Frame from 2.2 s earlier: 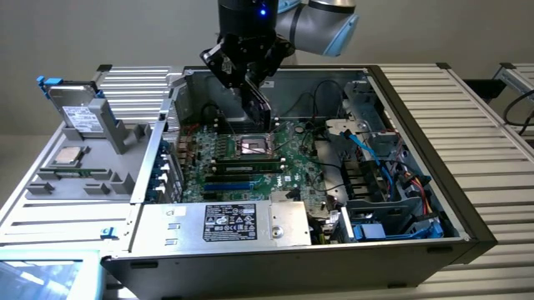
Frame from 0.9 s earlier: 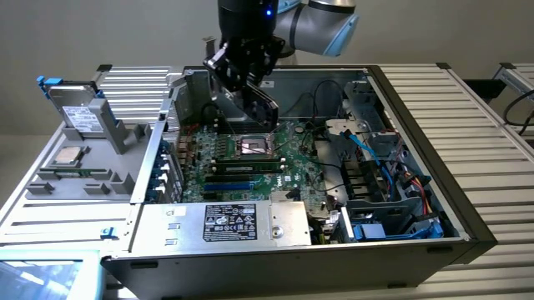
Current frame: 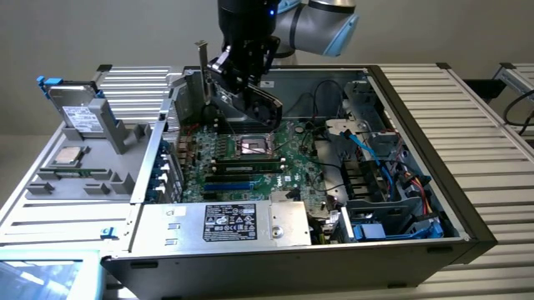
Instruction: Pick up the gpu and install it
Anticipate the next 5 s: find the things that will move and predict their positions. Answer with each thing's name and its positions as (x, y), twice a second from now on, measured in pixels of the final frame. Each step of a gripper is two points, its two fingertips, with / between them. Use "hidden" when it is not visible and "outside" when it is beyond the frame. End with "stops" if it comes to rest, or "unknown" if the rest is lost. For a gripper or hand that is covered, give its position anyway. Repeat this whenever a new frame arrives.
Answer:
gripper: (249, 100)/(242, 106) (248, 101)/(242, 107) (248, 103)/(242, 109) (248, 104)/(243, 110) (248, 104)/(244, 111) (248, 105)/(245, 111) (248, 105)/(246, 112) (248, 106)/(247, 113) stops

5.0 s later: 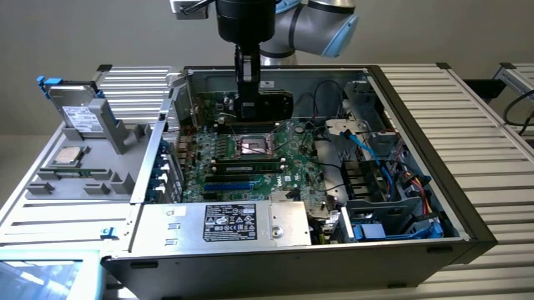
graphics card: (241, 107) (239, 109) (236, 112) (233, 117) (232, 122) (232, 127) (231, 132) (231, 137) (231, 143) (231, 150) (230, 156)
gripper: (249, 108)/(250, 115) (247, 110)/(247, 116) (243, 113)/(243, 120) (240, 117)/(240, 124) (240, 124)/(240, 131) (240, 129)/(240, 136) (239, 132)/(239, 139) (239, 138)/(239, 145) (239, 146)/(239, 154) (239, 151)/(239, 159) (238, 155)/(238, 163)

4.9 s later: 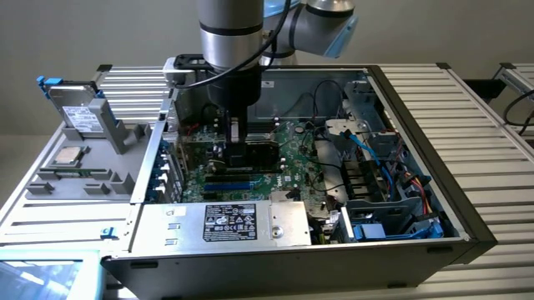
graphics card: (230, 155) (230, 158) (229, 161) (228, 165) (227, 167) (223, 169) (221, 169) (220, 169) stops
gripper: (238, 154)/(238, 162) (237, 157)/(237, 165) (237, 158)/(237, 166) (237, 164)/(237, 172) (236, 166)/(236, 174) (232, 168)/(232, 176) (231, 168)/(231, 176) (229, 168)/(229, 177) stops

